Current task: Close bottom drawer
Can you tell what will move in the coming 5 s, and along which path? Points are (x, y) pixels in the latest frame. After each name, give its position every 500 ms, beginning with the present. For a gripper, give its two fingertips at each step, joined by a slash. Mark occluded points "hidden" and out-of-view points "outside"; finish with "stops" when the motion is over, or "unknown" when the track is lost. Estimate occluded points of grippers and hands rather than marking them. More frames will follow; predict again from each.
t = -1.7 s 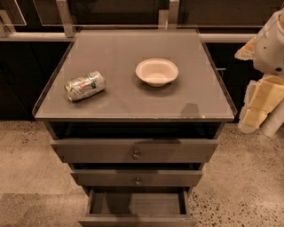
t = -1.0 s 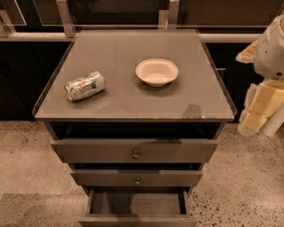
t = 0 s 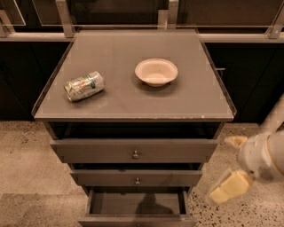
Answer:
robot gripper: (225, 140)/(210, 200) (226, 149)/(209, 209) (227, 163)/(206, 212) (225, 175)/(205, 208) (215, 182)/(205, 199) (209, 188)/(207, 193) (206, 197)/(204, 200) (202, 209)/(201, 212) (197, 223)/(197, 225) (197, 222)/(196, 225) (195, 219)/(195, 223)

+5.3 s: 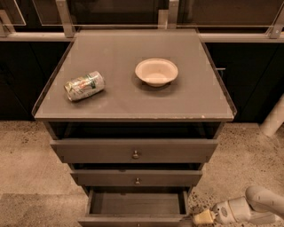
gray wooden drawer with metal knob: (138, 207) (138, 207) (138, 207) (138, 207) (138, 207) (138, 207) (138, 206) (138, 204) (138, 200) stops
robot gripper: (193, 217)/(194, 221) (193, 218)/(193, 222) (191, 220)/(192, 223) (189, 222)/(190, 225) (188, 223)/(189, 225) (187, 222)/(187, 225) (186, 221)/(186, 224) (185, 218)/(185, 221) (182, 211)/(181, 214) (179, 205)/(178, 208) (178, 207)/(177, 211)

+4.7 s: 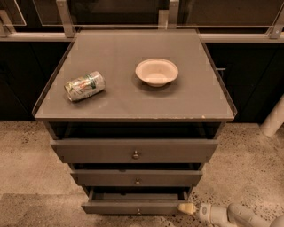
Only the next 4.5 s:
gray wooden drawer with metal knob: (138, 198) (138, 198) (138, 196) (138, 194) (138, 192) stops
robot gripper: (179, 205)/(178, 208) (177, 209)/(177, 212) (175, 207)/(174, 210) (172, 203)/(172, 206) (170, 200)/(169, 202) (168, 197)/(167, 200) (176, 194)/(175, 196) (191, 189)/(190, 191) (201, 185)/(200, 188) (205, 183)/(204, 186)

